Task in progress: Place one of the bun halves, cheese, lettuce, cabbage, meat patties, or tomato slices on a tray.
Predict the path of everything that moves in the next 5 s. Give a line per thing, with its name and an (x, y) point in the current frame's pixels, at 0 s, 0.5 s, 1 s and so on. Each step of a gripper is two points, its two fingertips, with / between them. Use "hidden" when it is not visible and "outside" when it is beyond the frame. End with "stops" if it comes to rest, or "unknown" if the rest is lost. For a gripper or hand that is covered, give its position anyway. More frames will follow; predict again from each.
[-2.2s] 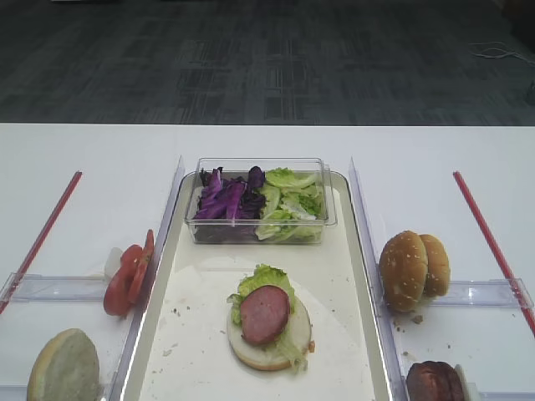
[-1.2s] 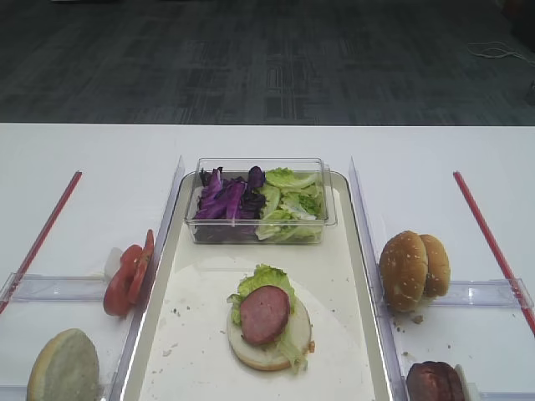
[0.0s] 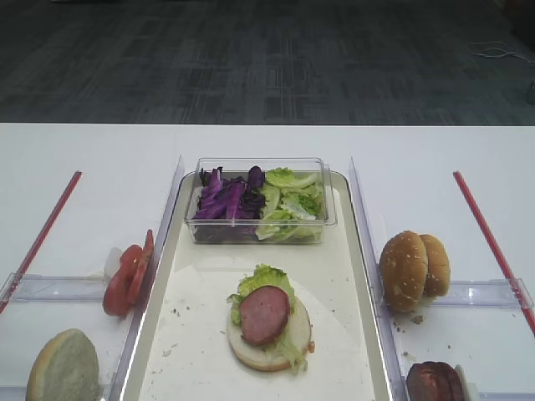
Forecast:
purple cabbage strip: (235, 201) (235, 201) (235, 201) (235, 201) (235, 201) (235, 201) (235, 201) (235, 201) (234, 202) (234, 198) (239, 191)
robot's left gripper: outside outside/(7, 180) (31, 132)/(58, 130) (65, 140)/(89, 139) (88, 143)/(111, 143) (178, 155)/(200, 156) (219, 181)/(240, 183) (225, 201)/(245, 202) (230, 206)/(243, 207) (234, 207)/(237, 207) (239, 191)/(243, 191)

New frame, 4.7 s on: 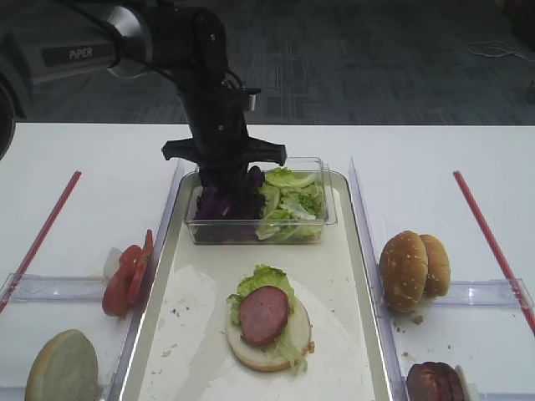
purple cabbage strip: (234, 195) (241, 189) (248, 182) (248, 199) (251, 249) (265, 287) (273, 298) (273, 302) stops
robot's left gripper: (237, 199)/(240, 199) (239, 191)/(242, 191) (250, 172)/(254, 172) (251, 194)/(255, 194) (246, 255)/(250, 256) (263, 303)/(267, 304) (277, 295)/(281, 296) (275, 303)/(280, 305) stops

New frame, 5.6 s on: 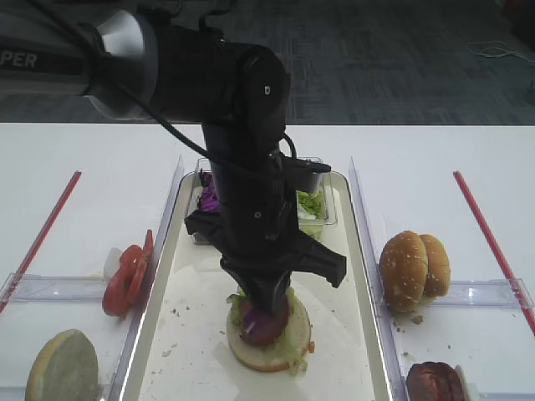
robot's left gripper: (266, 304)/(275, 308) (262, 304)/(285, 314) (256, 302)/(290, 316) (258, 261)/(295, 274) (234, 207)/(270, 214) (162, 175)/(195, 176) (92, 157)/(125, 157) (66, 150)/(100, 151) (4, 146)/(45, 147) outside outside

